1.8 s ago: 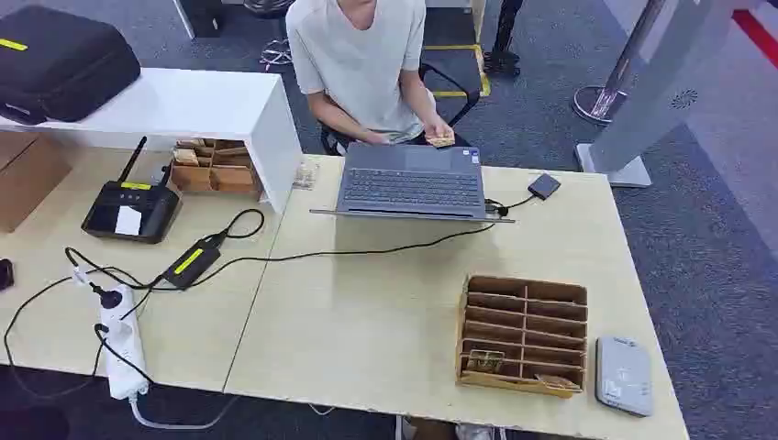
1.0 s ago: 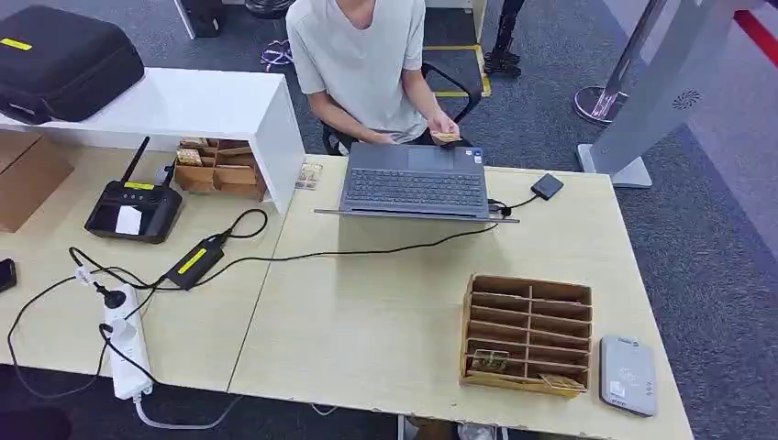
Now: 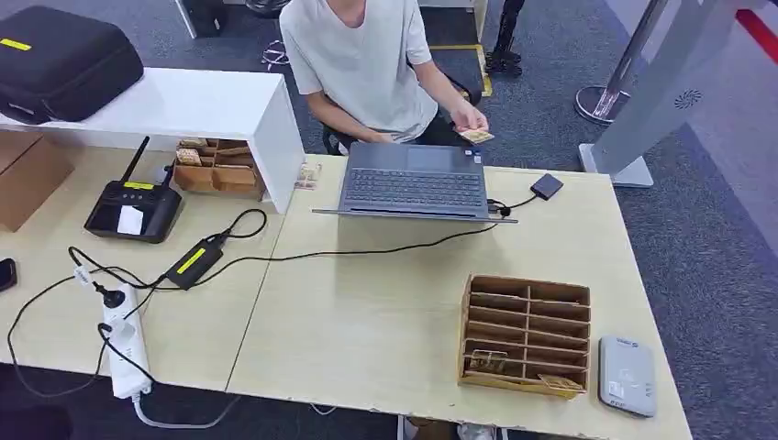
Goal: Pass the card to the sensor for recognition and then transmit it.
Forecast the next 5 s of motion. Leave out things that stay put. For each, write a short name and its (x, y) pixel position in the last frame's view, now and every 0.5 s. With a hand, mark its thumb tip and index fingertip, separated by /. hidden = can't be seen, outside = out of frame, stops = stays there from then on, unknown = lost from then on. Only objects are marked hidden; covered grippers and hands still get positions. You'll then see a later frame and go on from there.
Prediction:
yellow printed card: (477, 135) (486, 137) (502, 141) (523, 154) (531, 177) (528, 208) (523, 236) (523, 228) (523, 224) (538, 250) (577, 274)
robot hand: outside outside (708, 362)/(747, 301) (627, 323)/(659, 253) (565, 284)/(583, 213) (538, 274)/(554, 204) (520, 260)/(531, 202) (512, 235)/(514, 220) (512, 228)/(514, 218) (531, 251)/(530, 241) (571, 274)/(569, 264)
human hand on the right: (475, 128)/(467, 132) (485, 129)/(477, 134) (499, 132)/(491, 137) (519, 142)/(507, 148) (529, 162)/(514, 166) (530, 189)/(514, 189) (532, 213)/(515, 209) (529, 212)/(515, 208) (487, 97)/(492, 107) outside outside

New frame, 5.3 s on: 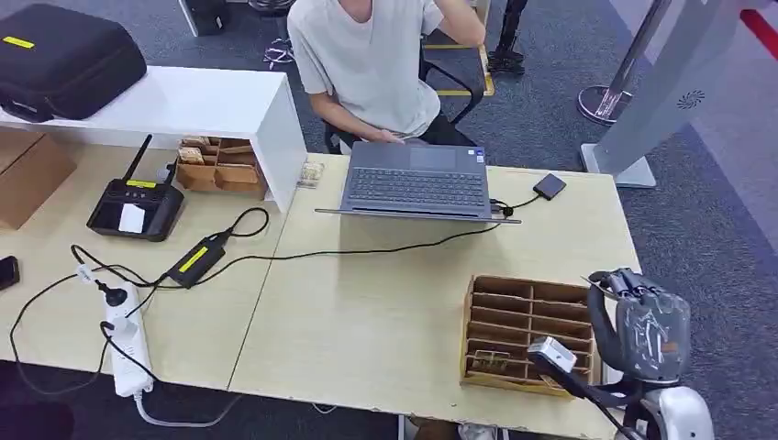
yellow printed card: (601, 287) (655, 343) (677, 389) (667, 407) (635, 408) (609, 388) (617, 385) (677, 381) (690, 383) (686, 386) (681, 388)
robot hand: (594, 287)/(593, 277) (651, 343)/(651, 334) (672, 389)/(672, 379) (661, 407)/(662, 397) (629, 409)/(630, 398) (602, 388)/(603, 379) (611, 385)/(613, 374) (668, 381)/(667, 372) (681, 383)/(681, 374) (677, 386)/(680, 377) (672, 389)/(675, 379)

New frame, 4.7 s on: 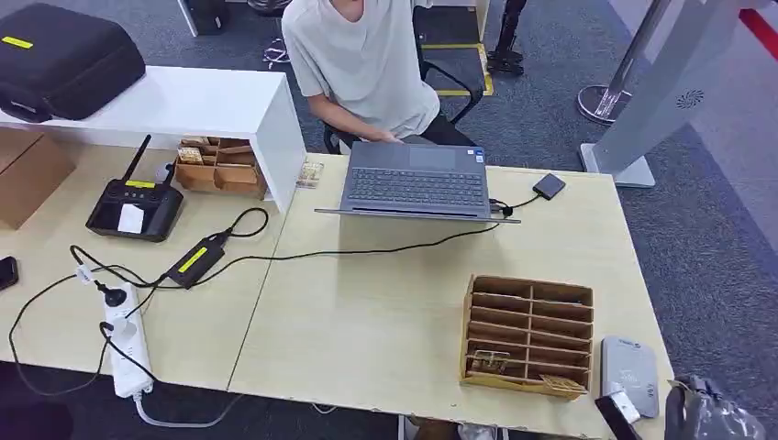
yellow printed card: (684, 388) (677, 389) (669, 391) (664, 388) (680, 361) (707, 321) (664, 256) (542, 175) (521, 166) (414, 167) (311, 169)
robot hand: (676, 388)/(680, 378) (668, 389)/(672, 380) (658, 392)/(662, 383) (653, 388)/(657, 380) (669, 361)/(673, 353) (696, 321)/(701, 312) (653, 259)/(656, 249) (531, 183)/(528, 166) (514, 179)/(506, 145) (511, 191)/(502, 140) (519, 202)/(513, 138)
human hand on the right: outside outside outside outside outside outside (497, 130)/(513, 136) (522, 167)/(544, 166) (504, 168)/(521, 165) (409, 162)/(419, 164) (317, 157)/(320, 164)

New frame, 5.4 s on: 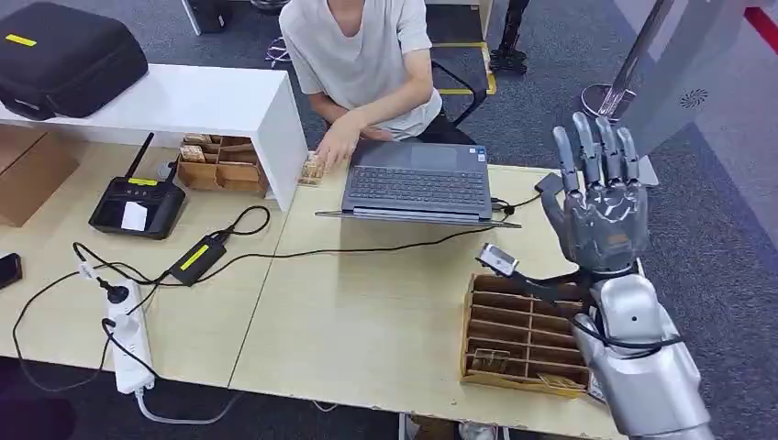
robot hand: (546, 193)/(559, 129) (550, 231)/(578, 168) (537, 298)/(592, 226) (505, 380)/(578, 291) (506, 410)/(559, 322) (533, 419)/(569, 349) (543, 418)/(557, 353) (540, 413)/(547, 348) (542, 415)/(548, 349) (545, 417)/(550, 350) (563, 418)/(568, 352)
human hand on the right: (316, 156)/(319, 167) (311, 161)/(309, 173) (306, 164)/(302, 177) (303, 164)/(300, 177) (313, 135)/(309, 147) (335, 79)/(330, 88) (346, 72)/(338, 83) (349, 67)/(340, 79) (345, 72)/(337, 83) stops

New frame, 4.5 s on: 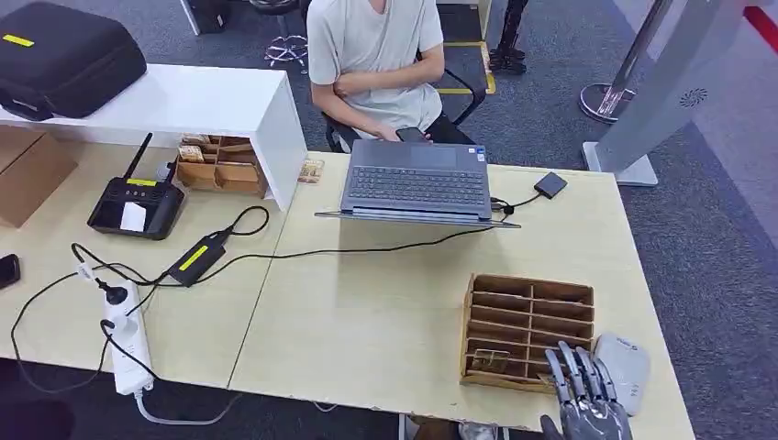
robot hand: (545, 417)/(550, 350) (563, 418)/(568, 352) (573, 417)/(581, 351) (572, 412)/(582, 346) (570, 407)/(584, 341) (568, 406)/(583, 340) (565, 406)/(581, 340) (565, 405)/(580, 342) (572, 399)/(578, 365) (577, 394)/(576, 384) (576, 393)/(575, 383)
human hand on the left: (395, 129)/(401, 141) (394, 129)/(401, 141) (396, 130)/(401, 141) (402, 131)/(401, 141) (407, 133)/(401, 141) stops

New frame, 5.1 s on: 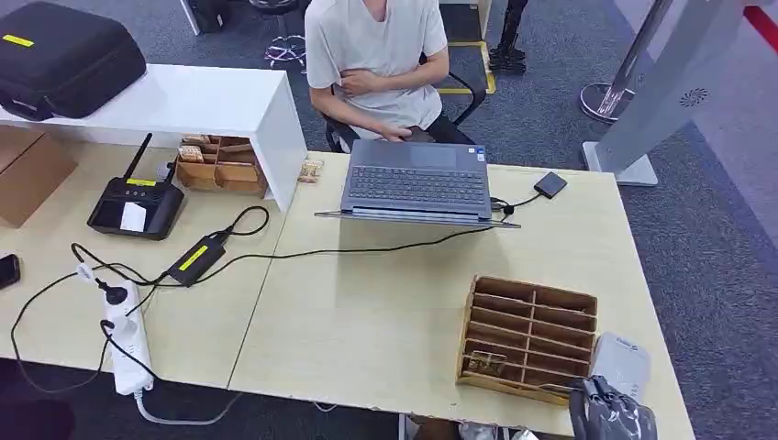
tan printed card: (560, 389) (545, 376) stops
robot hand: (576, 393)/(575, 383) (590, 363)/(588, 355) (590, 358)/(587, 350) (588, 348)/(584, 337) (569, 353)/(587, 305) (559, 351)/(583, 291) (545, 335)/(558, 273) (543, 329)/(551, 269) (563, 333)/(569, 272) (582, 338)/(586, 277) (579, 339)/(579, 280)
human hand on the right: (345, 72)/(339, 80) (345, 73)/(339, 81) (344, 73)/(338, 81) (346, 76)/(340, 88) (373, 87)/(374, 98) (387, 23)/(390, 20) (380, 9)/(376, 0) (379, 12)/(378, 0) (382, 10)/(382, 0) (385, 7)/(385, 0) (387, 7)/(388, 0)

